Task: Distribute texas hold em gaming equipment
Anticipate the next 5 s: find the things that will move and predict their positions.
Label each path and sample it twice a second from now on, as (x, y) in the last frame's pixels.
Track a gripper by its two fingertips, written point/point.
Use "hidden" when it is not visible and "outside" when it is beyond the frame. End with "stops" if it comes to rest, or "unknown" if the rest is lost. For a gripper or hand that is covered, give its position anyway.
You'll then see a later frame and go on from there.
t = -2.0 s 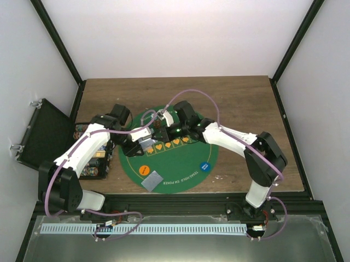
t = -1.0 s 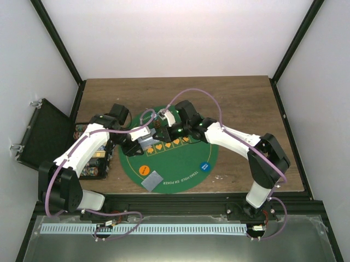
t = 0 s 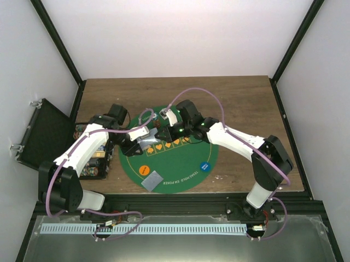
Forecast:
blue-backed playing card: (148, 138) (150, 137) (158, 127) (205, 148) (211, 152) (214, 154) stops
blue-backed playing card: hidden (143, 139) (141, 137) (141, 136) (141, 136) (141, 137) (144, 141) (144, 141) (145, 141) (146, 139) (155, 142)
right gripper: (154, 135)/(154, 136) (156, 134)/(156, 136) (164, 126)/(164, 128) (208, 149)/(208, 150) (214, 152)/(215, 154) (214, 148)/(218, 156) (178, 130)/(183, 134) (157, 134)/(159, 138) (150, 134)/(152, 138) (151, 132)/(153, 136) (160, 137)/(161, 139)

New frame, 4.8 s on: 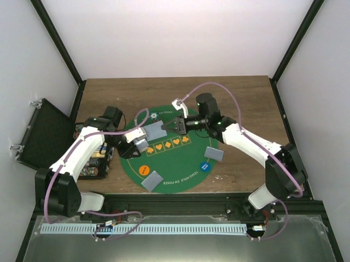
blue-backed playing card: (155, 131) (155, 164) (154, 179) stops
blue-backed playing card: (139, 141) (138, 141) (137, 140) (137, 141) (138, 141) (141, 142) (142, 142) (143, 142) (144, 141) (147, 137) (194, 132)
right gripper: (161, 127)/(161, 128) (159, 158)/(160, 159) (158, 173)/(159, 175) (155, 168)/(159, 170) (153, 160)/(159, 163) (145, 142)/(151, 144) (139, 140)/(144, 143) (142, 139)/(145, 142) (147, 139)/(148, 140) (150, 134)/(150, 136) (196, 132)/(196, 133)

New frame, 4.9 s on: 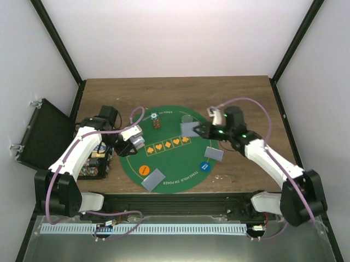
blue-backed playing card: (191, 129) (213, 149) (213, 151) stops
right gripper: (193, 129)/(194, 130) (214, 148)/(214, 150) (215, 149)/(218, 154) (214, 140)/(219, 148) (178, 134)/(183, 141) (143, 140)/(148, 143) (140, 140)/(145, 144) (139, 138)/(143, 143) (139, 137)/(143, 141) (140, 137)/(143, 141) (142, 138)/(146, 142)

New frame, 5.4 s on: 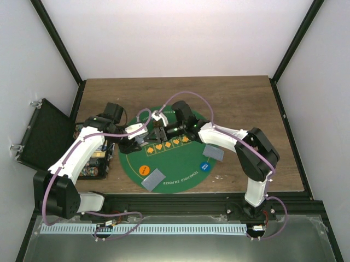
right gripper: (143, 138)/(148, 142) (140, 136)/(144, 140) (142, 136)/(144, 138) (145, 134)/(146, 136) (147, 133)/(147, 134) (147, 132)/(148, 133) (148, 131)/(149, 133) (149, 129)/(150, 131) (150, 129)/(150, 131) (149, 132)/(150, 133) (145, 134)/(146, 136)

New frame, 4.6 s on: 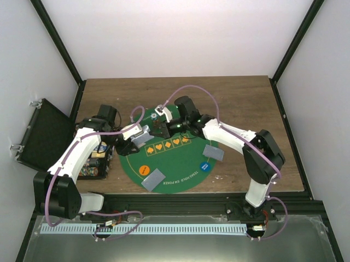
deck of blue-backed cards: (137, 138) (137, 138) (137, 138) (137, 138) (137, 138) (137, 138) (137, 138) (137, 138) (137, 138) (136, 136) (131, 133)
red ace playing card: (142, 136) (139, 137) (138, 137) (138, 135) (139, 134) (140, 135) (140, 135) (141, 135) (142, 135) (148, 131) (157, 126)
blue-backed playing card: hidden hidden hidden hidden hidden hidden hidden hidden hidden (137, 136) (131, 132)
left gripper: (139, 134)/(137, 143) (140, 134)/(137, 143) (140, 134)/(137, 143) (140, 134)/(137, 142) (140, 134)/(137, 142) (140, 134)/(137, 142) (140, 134)/(137, 142) (140, 134)/(137, 142) (140, 134)/(137, 142) (139, 133)/(136, 141) (133, 130)/(131, 138)
right gripper: (149, 132)/(149, 134) (143, 134)/(144, 137) (139, 136)/(142, 139) (143, 132)/(144, 135) (144, 131)/(145, 133) (144, 131)/(145, 133) (145, 130)/(146, 133) (147, 130)/(148, 132) (149, 130)/(150, 132) (155, 127)/(155, 128) (163, 123)/(164, 124)

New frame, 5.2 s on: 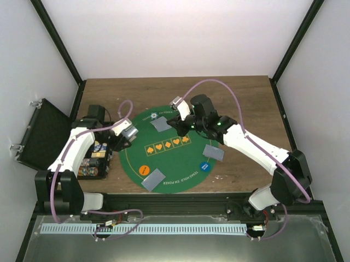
deck of blue-backed cards: (129, 131) (115, 127) (114, 127) (114, 126) (115, 126) (118, 127) (133, 131) (133, 132) (133, 132) (131, 132) (126, 130)
red ace playing card: (161, 124) hidden (142, 153) stops
blue-backed playing card: (129, 130) (115, 127) (114, 126) (114, 126) (115, 126) (118, 126) (133, 130) (133, 131) (135, 130) (140, 127) (153, 120)
left gripper: (130, 128)/(129, 136) (117, 125)/(116, 133) (115, 124)/(115, 132) (116, 123)/(115, 132) (116, 123)/(116, 132) (119, 124)/(119, 132) (134, 127)/(133, 136) (134, 128)/(133, 137) (134, 129)/(133, 137) (133, 129)/(131, 137) (128, 126)/(126, 135)
right gripper: (167, 121)/(167, 123) (150, 140)/(151, 142) (144, 157)/(145, 159) (144, 160)/(146, 162) (143, 160)/(148, 163) (138, 144)/(150, 150) (147, 120)/(146, 128) (140, 127)/(139, 131) (140, 126)/(140, 129) (146, 123)/(147, 124) (159, 117)/(159, 119)

